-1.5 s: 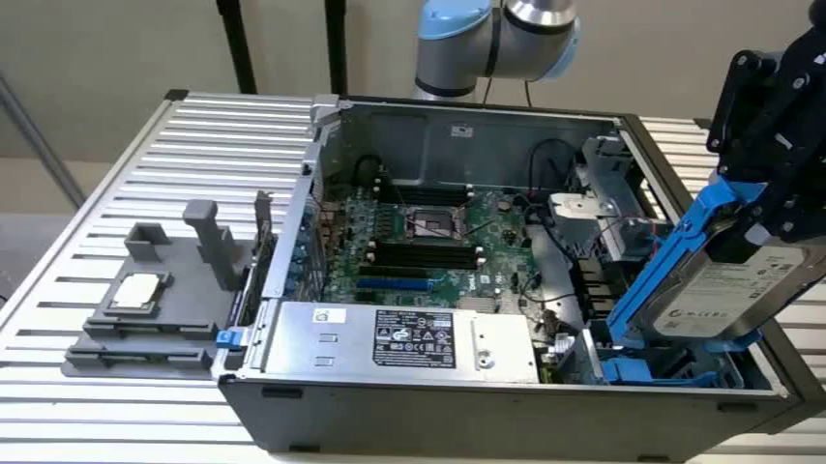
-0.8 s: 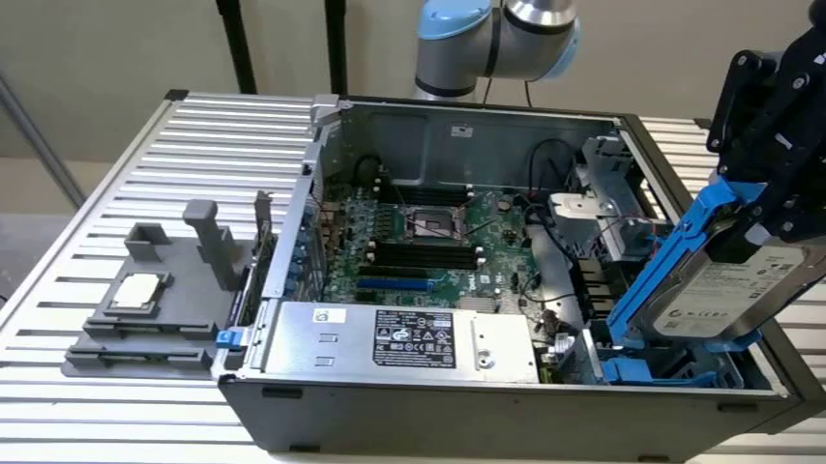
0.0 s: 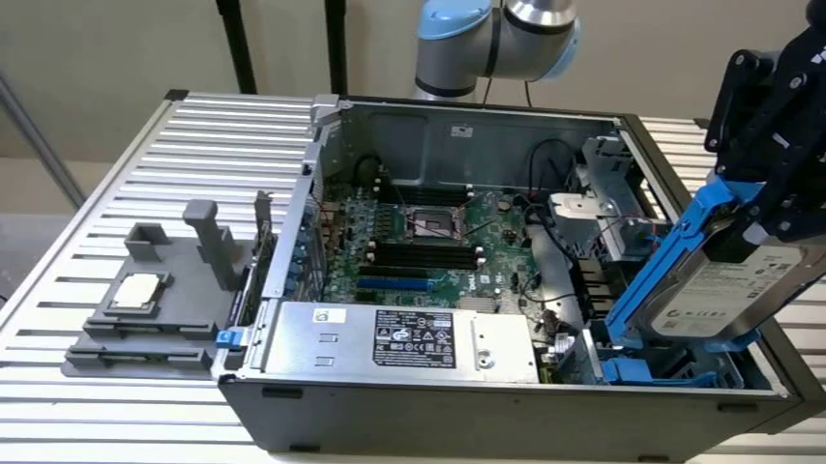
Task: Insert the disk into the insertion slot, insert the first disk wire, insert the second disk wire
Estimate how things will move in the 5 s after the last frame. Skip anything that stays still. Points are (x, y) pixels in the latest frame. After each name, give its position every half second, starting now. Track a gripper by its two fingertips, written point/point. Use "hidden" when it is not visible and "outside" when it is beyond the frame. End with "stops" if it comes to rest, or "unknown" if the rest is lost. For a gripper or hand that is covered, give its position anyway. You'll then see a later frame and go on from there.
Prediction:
hard disk in blue caddy: (728, 269) (725, 270) (721, 271) (718, 272) (718, 275) (718, 277) (717, 279) (715, 281) (713, 283) stops
gripper: (706, 223)/(724, 249) (700, 224)/(717, 250) (698, 226)/(715, 252) (696, 226)/(713, 252) (699, 231)/(716, 258) (699, 233)/(717, 260) (698, 234)/(715, 261) (696, 236)/(713, 263) stops

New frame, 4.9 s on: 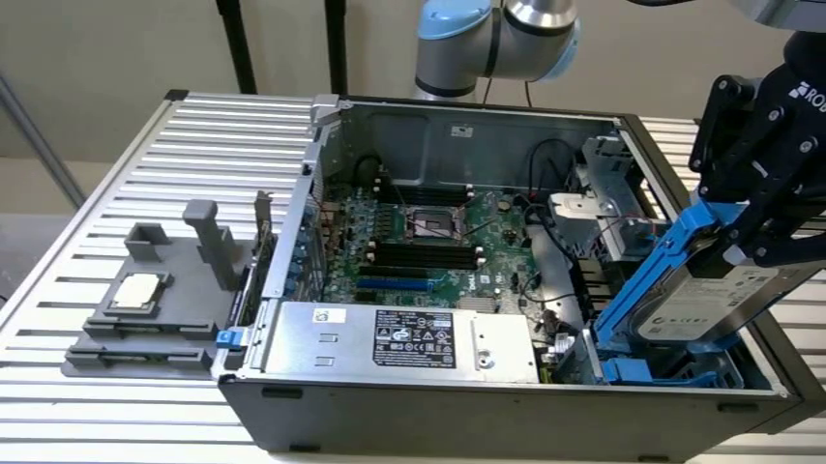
hard disk in blue caddy: (710, 285) (709, 286) (707, 288) (706, 290) (704, 292) (702, 294) (701, 296) (700, 296) (699, 297) (691, 306) (672, 328)

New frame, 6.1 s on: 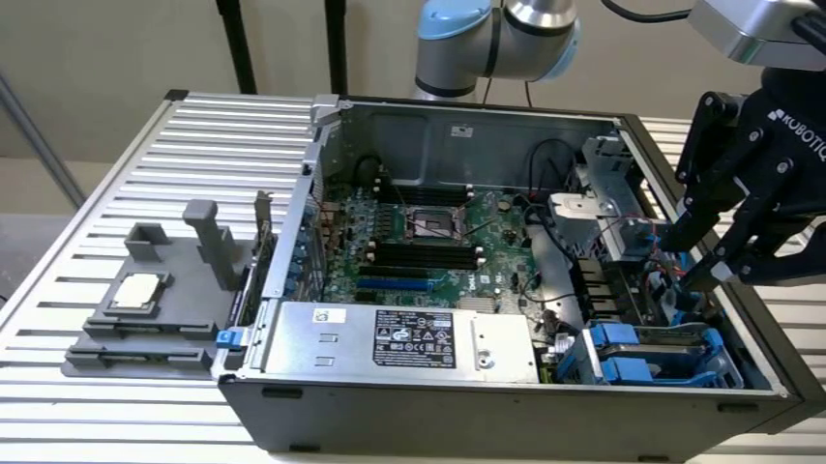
gripper: (678, 244)/(698, 280) (681, 251)/(693, 274) (684, 257)/(690, 267) (684, 257)/(690, 267) (696, 258)/(702, 269) (719, 266)/(725, 277) (734, 275)/(741, 285) (729, 282)/(735, 292) (719, 285)/(725, 295) (710, 285)/(715, 294) (702, 285)/(707, 294)

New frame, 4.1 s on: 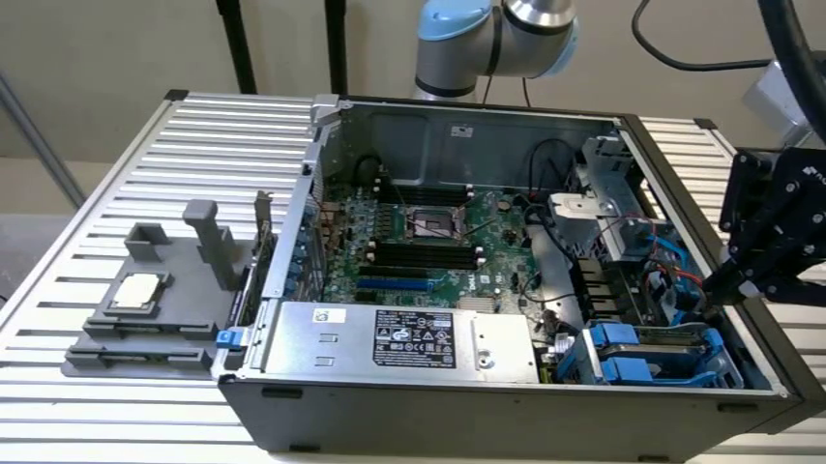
gripper: (717, 285)/(722, 295) (708, 285)/(713, 294) (700, 284)/(705, 294) (689, 281)/(694, 290) (679, 277)/(685, 289) (677, 275)/(685, 292) (676, 281)/(684, 298) (683, 297)/(692, 315) (691, 309)/(700, 328) (699, 313)/(709, 332) (700, 310)/(709, 329)

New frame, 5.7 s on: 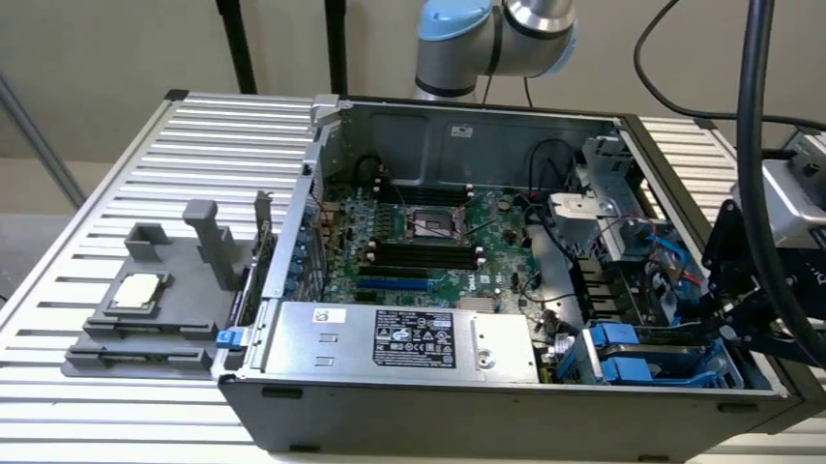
gripper: (698, 310)/(706, 329) (697, 307)/(708, 330) (699, 303)/(712, 331) (700, 303)/(714, 330) (702, 308)/(711, 325) (704, 313)/(708, 321) (693, 314)/(697, 321) (678, 315)/(682, 323) stops

